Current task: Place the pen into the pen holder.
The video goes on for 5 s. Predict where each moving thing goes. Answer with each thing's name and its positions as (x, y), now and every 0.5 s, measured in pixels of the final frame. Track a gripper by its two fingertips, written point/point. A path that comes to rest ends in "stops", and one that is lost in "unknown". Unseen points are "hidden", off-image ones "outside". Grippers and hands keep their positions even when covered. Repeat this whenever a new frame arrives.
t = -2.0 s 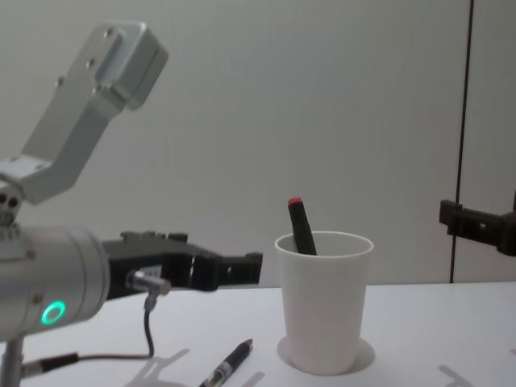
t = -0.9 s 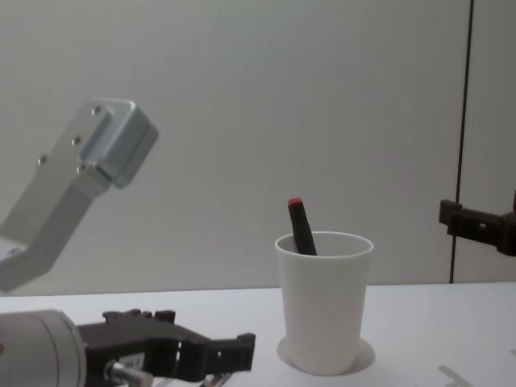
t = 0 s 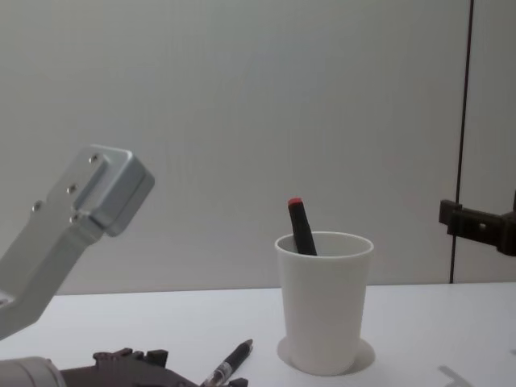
black ballpoint pen: (206, 385) (206, 385) (206, 385) (206, 385) (206, 385) (206, 385) (206, 385) (206, 385) (206, 385) (212, 385) (218, 385)
left gripper: (159, 356)/(239, 385) (157, 354)/(238, 382) (160, 360)/(240, 385) (162, 364)/(241, 385) (164, 368)/(242, 385) (165, 372)/(243, 385) (166, 375)/(244, 385) (171, 377)/(240, 385) (181, 382)/(228, 385) (187, 385)/(219, 385) (192, 385)/(212, 385)

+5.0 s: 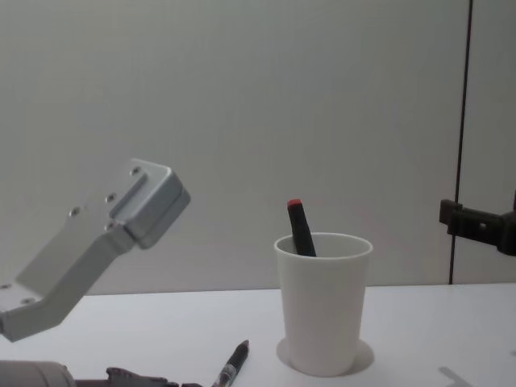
black ballpoint pen: (218, 385) (229, 385) (229, 385) (218, 370) (184, 315) (151, 230) (132, 144) (144, 96) (172, 101) (186, 96) (197, 92)
left gripper: (192, 385)/(212, 385) (193, 385)/(210, 385) (193, 385)/(210, 385) (184, 372)/(203, 373) (154, 319)/(176, 322) (123, 236)/(146, 239) (102, 154)/(126, 156) (113, 109)/(136, 111) (141, 111)/(164, 115) (152, 106)/(176, 111) (161, 102)/(185, 108)
right gripper: (446, 211)/(514, 202) (446, 211)/(514, 202) (446, 211)/(514, 202) (446, 211)/(514, 202) (446, 211)/(514, 202) (446, 211)/(514, 202) (446, 211)/(514, 202) (438, 199)/(509, 192) (418, 171)/(487, 174) (398, 149)/(459, 167) (376, 130)/(431, 161)

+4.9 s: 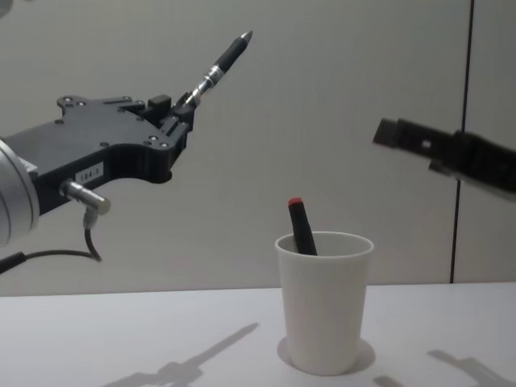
black ballpoint pen: (197, 93) (197, 89) (198, 85) stops
right gripper: (382, 131)/(437, 161) (353, 126)/(406, 162) (325, 120)/(376, 162) (295, 105)/(342, 156) (262, 51)/(294, 122) (234, 11)/(255, 85) (220, 0)/(241, 64) (220, 0)/(244, 72) (211, 14)/(238, 90) (200, 29)/(230, 104) (188, 25)/(218, 99)

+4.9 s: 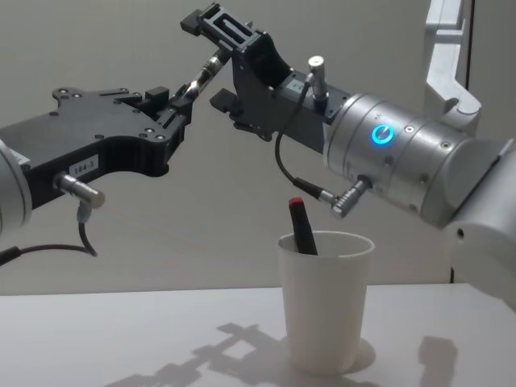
right gripper: (189, 24)/(219, 100) (185, 26)/(214, 96) (191, 42)/(206, 81) (197, 53)/(203, 71) stops

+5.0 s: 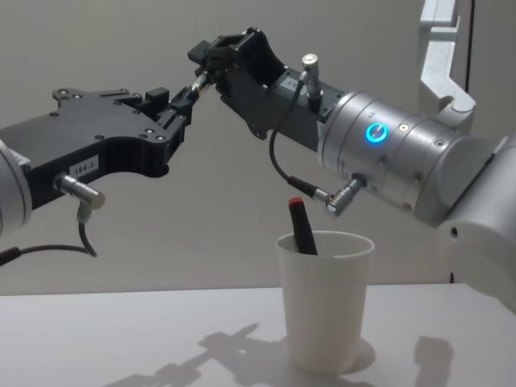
black ballpoint pen: (201, 82) (201, 82) (220, 63) (272, 35) (346, 10) (327, 32) (311, 50) (312, 99) (306, 144) (297, 194) (299, 272)
left gripper: (160, 94)/(184, 102) (154, 90)/(193, 106) (140, 85)/(207, 114) (113, 75)/(198, 116) (75, 61)/(159, 108) (43, 51)/(128, 101) (58, 60)/(143, 109) (62, 63)/(148, 111) stops
right gripper: (197, 53)/(203, 71) (197, 54)/(203, 72) (213, 35)/(220, 51) (261, 13)/(270, 23) (329, 0)/(342, 1) (310, 1)/(324, 9) (293, 16)/(311, 20) (293, 76)/(311, 78) (286, 123)/(305, 124) (273, 145)/(299, 145) (271, 144)/(317, 143)

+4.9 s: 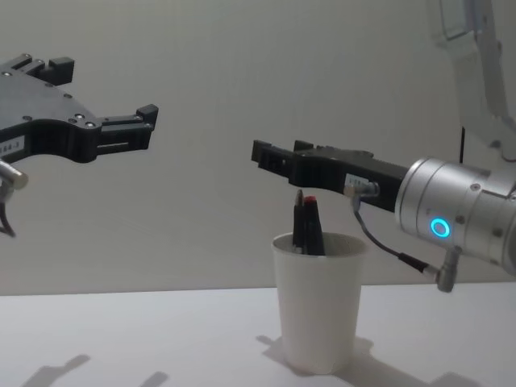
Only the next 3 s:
left gripper: (64, 65)/(150, 112) (64, 65)/(150, 112) (64, 65)/(150, 112) (71, 71)/(157, 117) (110, 105)/(192, 144) (149, 140)/(227, 170) (180, 167)/(256, 191)
right gripper: (259, 152)/(302, 150) (304, 122)/(356, 125) (350, 93)/(409, 100) (390, 80)/(457, 89) (410, 127)/(478, 129) (430, 174)/(499, 169) (446, 211)/(514, 202)

